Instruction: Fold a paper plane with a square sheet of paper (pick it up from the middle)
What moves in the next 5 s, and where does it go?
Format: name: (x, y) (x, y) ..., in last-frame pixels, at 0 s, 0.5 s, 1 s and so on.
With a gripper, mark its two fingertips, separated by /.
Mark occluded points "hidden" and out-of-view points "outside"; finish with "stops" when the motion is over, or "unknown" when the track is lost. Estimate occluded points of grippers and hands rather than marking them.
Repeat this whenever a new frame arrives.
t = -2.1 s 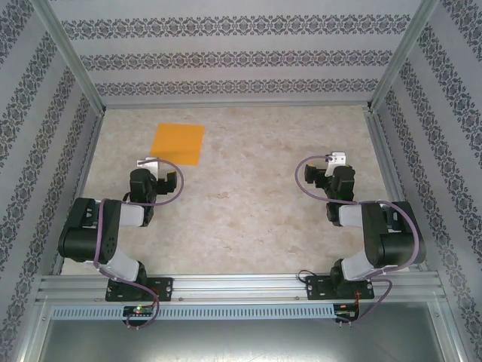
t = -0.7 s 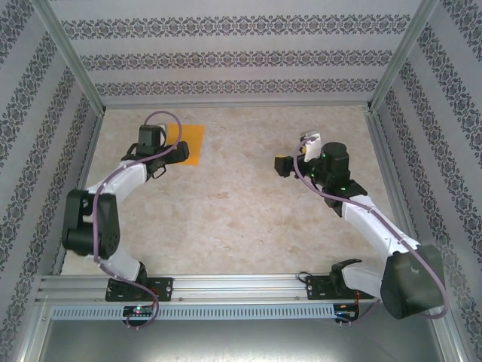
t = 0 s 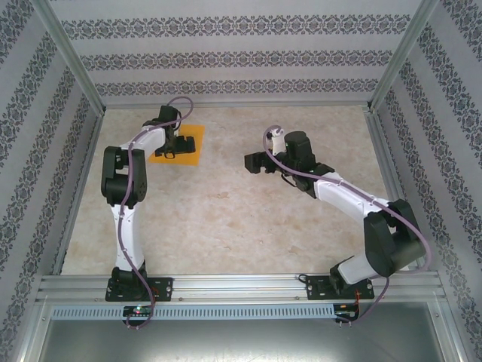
orange square paper sheet: (178, 143) (177, 145) (186, 159) (195, 176) (203, 186) (204, 186) (207, 185) (222, 187) (237, 191) stops
robot's left gripper: (166, 152)/(189, 150) (165, 156)/(188, 155) (170, 167)/(194, 166) (192, 192)/(217, 190) (213, 207)/(238, 206) (187, 189)/(211, 182) (195, 192)/(218, 184) (211, 188)/(233, 191) (227, 190)/(247, 200) (215, 187)/(240, 193) (188, 193)/(213, 194)
robot's right gripper: (246, 157)/(267, 152) (246, 155)/(268, 151) (254, 158)/(276, 156) (264, 170)/(286, 168) (275, 179)/(297, 179) (275, 179)/(296, 179) (272, 180)/(293, 181) (273, 183)/(293, 184) (272, 187)/(293, 188) (265, 190)/(289, 191) (242, 193)/(268, 195)

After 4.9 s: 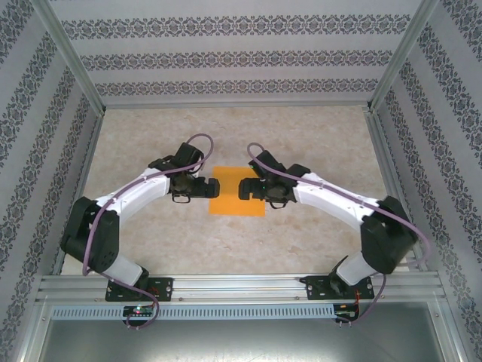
robot's left gripper: (190, 191)/(215, 193) (179, 193)/(204, 194) (176, 196)/(201, 196) (178, 197)/(203, 198) (178, 198)/(203, 199) (179, 199)/(204, 199) (178, 199)/(203, 199) (178, 200)/(203, 200) (180, 202)/(204, 202) (181, 204)/(205, 204) (180, 199)/(205, 198)
robot's right gripper: (246, 193)/(272, 195) (229, 185)/(255, 188) (226, 187)/(250, 190) (228, 189)/(249, 191) (230, 189)/(247, 190) (228, 189)/(247, 189) (221, 183)/(242, 184) (223, 188)/(242, 188) (225, 188)/(242, 188) (228, 188)/(240, 188) (228, 181)/(233, 181)

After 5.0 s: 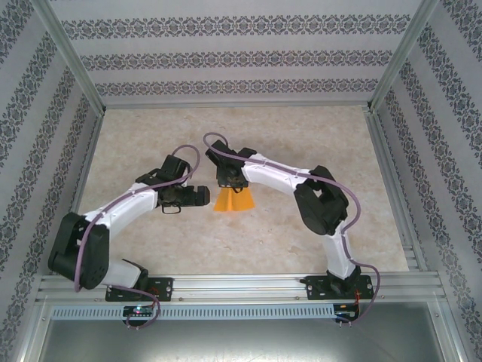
orange square paper sheet: (233, 189) (223, 184) (228, 191) (231, 195) stops
robot's left gripper: (181, 200)/(205, 199) (177, 181)/(201, 177) (200, 186)/(219, 181) (210, 191)/(224, 187) (210, 194)/(222, 191) (210, 194)/(222, 191) (211, 196)/(222, 194) stops
robot's right gripper: (228, 181)/(233, 182) (218, 176)/(222, 177) (235, 189)/(239, 191) (237, 192)/(242, 195) (235, 192)/(241, 195) (232, 190)/(239, 194) (231, 189)/(238, 194) (229, 188)/(238, 194) (231, 187)/(242, 193) (233, 190)/(242, 194) (235, 192)/(243, 195)

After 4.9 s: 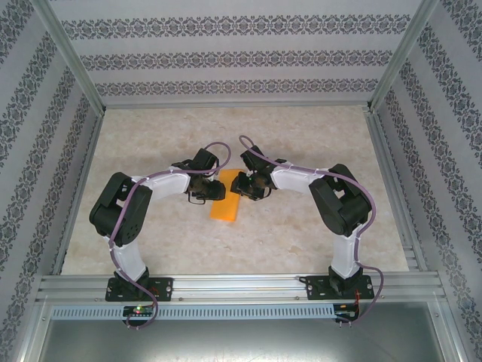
robot's left gripper: (212, 196)/(222, 197) (212, 196)/(222, 197) (212, 196)/(222, 196) (211, 196)/(223, 196) (200, 186)/(211, 184) (199, 188)/(210, 186) (199, 189)/(210, 187) (199, 189)/(210, 187) (199, 190)/(210, 188) (207, 191)/(214, 189) (217, 189)/(222, 188)

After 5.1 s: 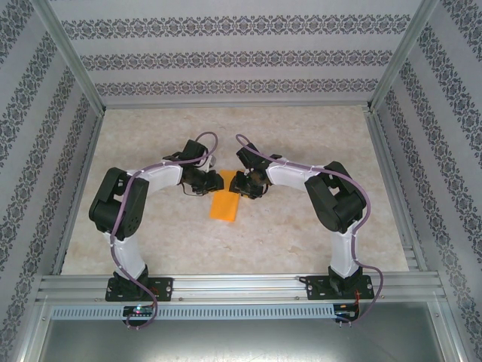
robot's left gripper: (218, 190)/(223, 189) (221, 193)/(224, 192) (220, 193)/(224, 193) (221, 193)/(224, 192) (221, 193)/(224, 192) (221, 192)/(224, 192) (219, 193)/(223, 192) (222, 189)/(227, 189) (223, 199)/(227, 199) stops
robot's right gripper: (234, 192)/(243, 195) (234, 192)/(243, 195) (234, 190)/(245, 194) (233, 185)/(238, 188) (230, 187)/(233, 189) (232, 190)/(234, 192) (231, 191)/(234, 193) (232, 193)/(234, 193) (233, 193)/(234, 193) (235, 192)/(236, 192) (241, 183)/(242, 184)

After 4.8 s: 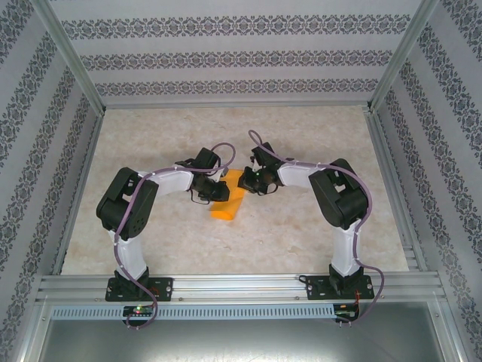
robot's right gripper: (240, 187)/(241, 187) (242, 179)/(243, 180) (241, 171)/(242, 171) (244, 164)/(244, 165) (239, 185)/(240, 185) (239, 193)/(240, 193) (239, 199)/(240, 199) (234, 199)/(235, 199) (236, 210)/(238, 211) (233, 209)/(234, 209) (229, 214)/(230, 215)

